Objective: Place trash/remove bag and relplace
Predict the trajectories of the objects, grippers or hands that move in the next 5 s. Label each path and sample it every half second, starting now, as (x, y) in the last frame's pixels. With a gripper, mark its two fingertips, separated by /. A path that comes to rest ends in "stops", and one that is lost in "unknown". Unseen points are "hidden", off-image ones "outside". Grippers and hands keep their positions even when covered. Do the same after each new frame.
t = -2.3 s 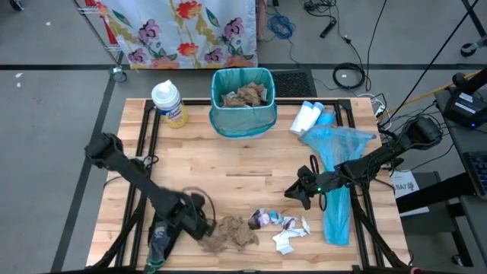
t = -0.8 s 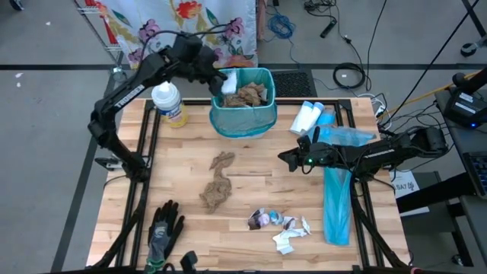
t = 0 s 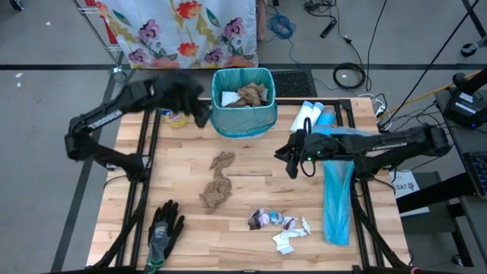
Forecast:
large crumpled brown paper: (216, 191) (216, 191) (216, 191) (216, 191) (216, 191) (222, 164) (228, 137) (233, 104) (237, 84) (240, 88) (243, 91)
robot's left gripper: (208, 110)/(212, 113) (203, 165)/(207, 168) (196, 179)/(199, 183) (185, 174)/(186, 179) (180, 169)/(181, 175) (181, 167)/(182, 172) (185, 165)/(186, 171) (186, 153)/(189, 158) (186, 147)/(189, 151) stops
robot's right gripper: (274, 155)/(275, 153) (283, 174)/(283, 171) (251, 188)/(252, 184) (222, 186)/(224, 175) (220, 190)/(222, 179) (230, 186)/(231, 185) (239, 152)/(239, 152) (245, 96)/(245, 96) (250, 80)/(253, 77) (251, 78)/(257, 72) (242, 109)/(245, 102)

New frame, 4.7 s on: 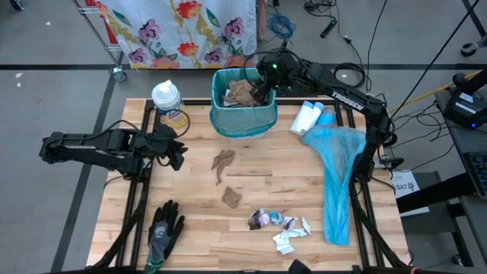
twisted brown paper scrap: (222, 164) (222, 164) hidden hidden hidden (228, 167) (227, 119) (236, 95) (242, 92) (245, 91) (247, 91)
robot's left gripper: (185, 145)/(189, 149) (186, 146)/(189, 150) (186, 148)/(189, 152) (186, 149)/(189, 153) (186, 149)/(189, 153) (186, 149)/(189, 153) (186, 150)/(189, 154) (186, 150)/(189, 154) (186, 150)/(189, 154) (186, 151)/(189, 155) (186, 155)/(189, 159)
robot's right gripper: (254, 81)/(260, 75) (237, 126)/(239, 118) (228, 158)/(228, 150) (223, 164)/(223, 157) (232, 168)/(232, 168) (233, 168)/(233, 168) (230, 122)/(230, 122) (242, 84)/(244, 82) (245, 97)/(248, 92) (234, 153)/(236, 146) (233, 191)/(236, 185)

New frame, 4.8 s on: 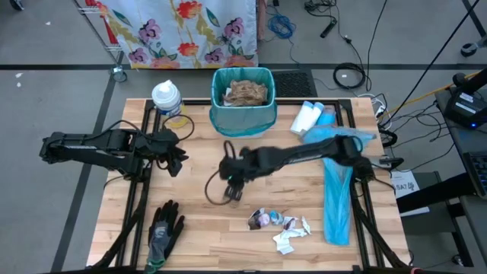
small brown paper scrap: (231, 198) hidden hidden hidden (245, 90) (247, 93) stops
robot's left gripper: (186, 153)/(189, 158) (187, 156)/(189, 160) (195, 163)/(196, 166) (217, 169)/(217, 170) (228, 181)/(229, 182) (233, 190)/(233, 192) (232, 192)/(232, 194) (233, 196)/(233, 200) (234, 195)/(233, 204) (247, 209)/(246, 217) (256, 210)/(257, 218)
robot's right gripper: (231, 179)/(233, 173) (236, 198)/(238, 192) (244, 187)/(244, 186) (255, 142)/(255, 142) (249, 96)/(249, 95) (256, 91)/(260, 83) (286, 111)/(291, 104) (300, 146)/(307, 140) (296, 205)/(302, 198) (297, 212)/(303, 206) (307, 204)/(313, 197)

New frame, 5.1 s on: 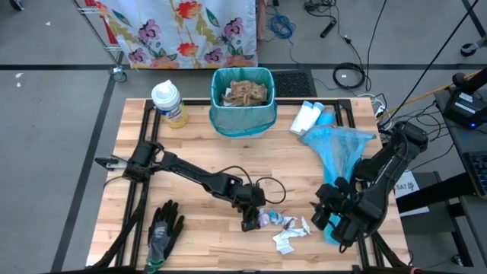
crumpled dark and white paper: (256, 218) (259, 216) (260, 173) (245, 94) (232, 77) (231, 81) (230, 85) stops
pink paper ball: (263, 219) (266, 225) (267, 229) (267, 229) (267, 229) (267, 229) (267, 229) (266, 230) (265, 233) stops
blue paper ball: (275, 218) (279, 218) (279, 218) (279, 218) (279, 218) (279, 218) (279, 218) (274, 210) (263, 192) (253, 174) (243, 129)
robot's left gripper: (256, 212)/(258, 219) (256, 216)/(256, 216) (260, 175)/(260, 175) (238, 92)/(238, 92) (227, 77)/(230, 83) (223, 105)/(225, 111) (207, 145)/(211, 150) (202, 180)/(206, 185) (202, 193)/(206, 199) (191, 174)/(194, 180) (181, 157)/(182, 164)
robot's right gripper: (311, 202)/(316, 194) (313, 198)/(318, 189) (311, 200)/(316, 192) (300, 196)/(306, 190) (290, 186)/(297, 183) (277, 191)/(282, 184) (279, 206)/(282, 198) (278, 216)/(280, 209) (271, 219)/(272, 218) (260, 182)/(260, 181) (233, 117)/(233, 117)

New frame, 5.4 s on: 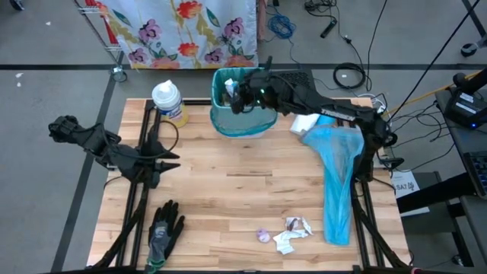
crumpled dark and white paper: (229, 88) (226, 92) (222, 96) stops
crumpled white and maroon paper: (292, 223) (292, 223) (292, 223) (292, 223) hidden hidden hidden hidden (283, 132) (261, 91) (261, 85)
robot's left gripper: (181, 159)/(182, 166) (185, 157)/(186, 165) (199, 175)/(198, 181) (201, 177)/(201, 183) (201, 178)/(201, 184) (201, 178)/(201, 184) (201, 178)/(200, 184) (202, 174)/(201, 179) (204, 163)/(205, 168) stops
robot's right gripper: (235, 88)/(238, 87) (236, 88)/(244, 83) (256, 123)/(263, 117) (282, 171)/(291, 165) (286, 217)/(295, 215) (289, 228)/(298, 227) (287, 224)/(288, 223) (303, 195)/(303, 195) (290, 124)/(290, 124) (262, 80)/(262, 80) (261, 84)/(266, 78)

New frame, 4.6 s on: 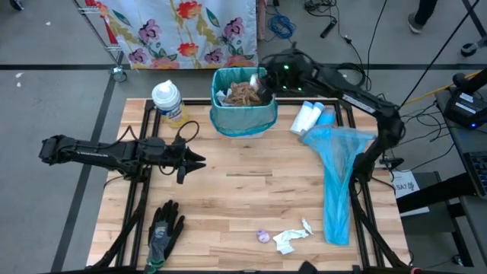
long white paper strip: (298, 231) (298, 231) (298, 231) (298, 231) (298, 231) hidden hidden hidden (258, 100) (249, 97) (237, 94)
robot's right gripper: (260, 81)/(261, 80) (265, 82)/(270, 75) (282, 118)/(289, 112) (286, 172)/(295, 169) (301, 212)/(310, 211) (302, 222)/(308, 222) (305, 216)/(305, 216) (302, 171)/(302, 171) (275, 107)/(275, 107) (248, 68)/(249, 68) (244, 85)/(248, 81)

